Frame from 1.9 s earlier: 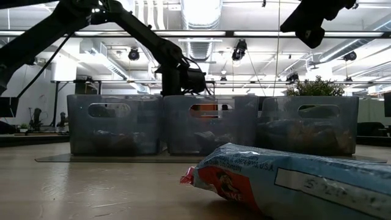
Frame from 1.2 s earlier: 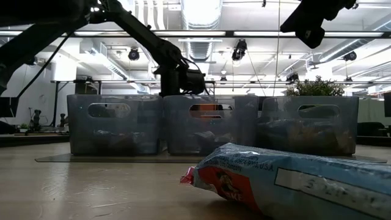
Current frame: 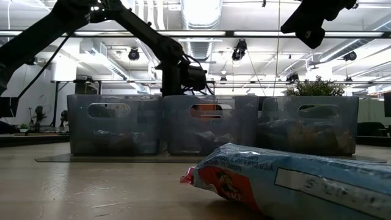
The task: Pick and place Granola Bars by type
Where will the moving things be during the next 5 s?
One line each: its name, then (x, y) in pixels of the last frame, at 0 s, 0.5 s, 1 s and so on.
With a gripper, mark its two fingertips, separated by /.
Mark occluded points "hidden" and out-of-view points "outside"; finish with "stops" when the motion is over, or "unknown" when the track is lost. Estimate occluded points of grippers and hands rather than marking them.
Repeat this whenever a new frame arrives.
small wrapped granola bar: hidden hidden (183, 95) (180, 73) (178, 52) (176, 31) (166, 33) (153, 51) (143, 71) (136, 89) (132, 112)
robot's left gripper: (169, 136)/(168, 137) (171, 120)/(169, 120) (170, 97)/(169, 96) (168, 86)/(168, 83) (166, 59)/(167, 56) (162, 34)/(164, 30) (143, 36)/(146, 32) (127, 54)/(134, 52) (128, 68)/(137, 65) (117, 88)/(128, 87) (119, 107)/(130, 106)

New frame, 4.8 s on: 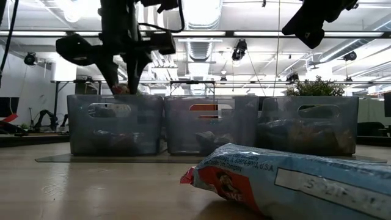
small wrapped granola bar: (133, 99) (131, 131) (131, 138) stops
robot's left gripper: (117, 97)/(128, 96) (128, 113)/(140, 111) (122, 115)/(147, 110) (134, 107)/(156, 100) (146, 92)/(151, 90) (155, 60)/(155, 60) (155, 47)/(155, 47) (152, 41)/(152, 41) (145, 36)/(145, 36) (139, 31)/(139, 31) (130, 28)/(130, 28)
robot's right gripper: (283, 33)/(283, 33) (283, 33)/(283, 33) (283, 33)/(283, 33) (283, 33)/(283, 33) (283, 33)/(283, 33) (283, 33)/(283, 33) (277, 6)/(277, 6) outside outside outside outside

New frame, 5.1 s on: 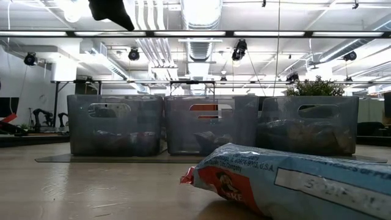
robot's left gripper: (130, 27)/(130, 27) (126, 30)/(126, 30) (124, 32)/(124, 32) (124, 33)/(124, 33) (119, 42)/(119, 42) stops
robot's right gripper: outside outside outside outside outside outside outside/(288, 34) (240, 42)/(309, 93) (243, 117)/(307, 141) (235, 150)/(300, 163) (239, 179)/(301, 181)

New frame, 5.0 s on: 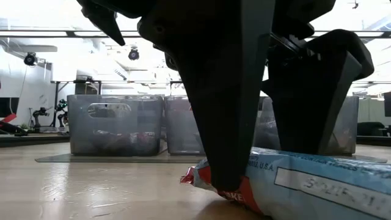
blue Quaker granola bar: (292, 185) (300, 184) (318, 183) (337, 181) (342, 178) (340, 173) (305, 130) (247, 63) (195, 11) (165, 24) (145, 43)
robot's left gripper: (121, 42)/(121, 42) (121, 42)/(121, 42) (121, 42)/(121, 42) (121, 42)/(121, 42) (121, 42)/(121, 42) (121, 42)/(121, 42) (121, 42)/(121, 42) (121, 42)/(121, 42) (121, 42)/(121, 42) (116, 15)/(116, 15) outside
robot's right gripper: (239, 179)/(301, 181) (239, 180)/(299, 181) (279, 182)/(326, 180) (318, 200)/(366, 190) (320, 202)/(369, 193) (338, 199)/(351, 196) (318, 128)/(331, 130) (243, 33)/(255, 40) (185, 23)/(193, 28) (162, 36)/(169, 41) (147, 49)/(152, 53)

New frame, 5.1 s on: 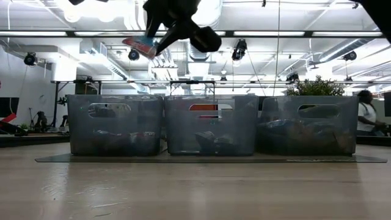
blue Quaker granola bar: (141, 47) (145, 62) (141, 65) (141, 98) (141, 125) stops
robot's right gripper: (145, 51)/(151, 55) (148, 61)/(152, 64) (143, 64)/(148, 67) (139, 65)/(149, 72) (136, 62)/(151, 73) (135, 61)/(149, 72) (135, 61)/(149, 72) (135, 60)/(148, 71) (139, 63)/(140, 63) (128, 41)/(128, 41) outside

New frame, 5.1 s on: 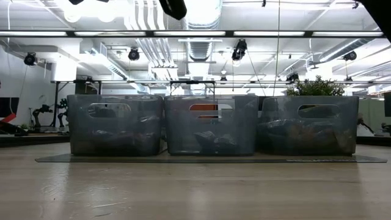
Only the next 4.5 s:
robot's left gripper: outside outside outside outside outside outside outside (133, 5)/(133, 5) (149, 10)/(149, 10) (164, 21)/(165, 18)

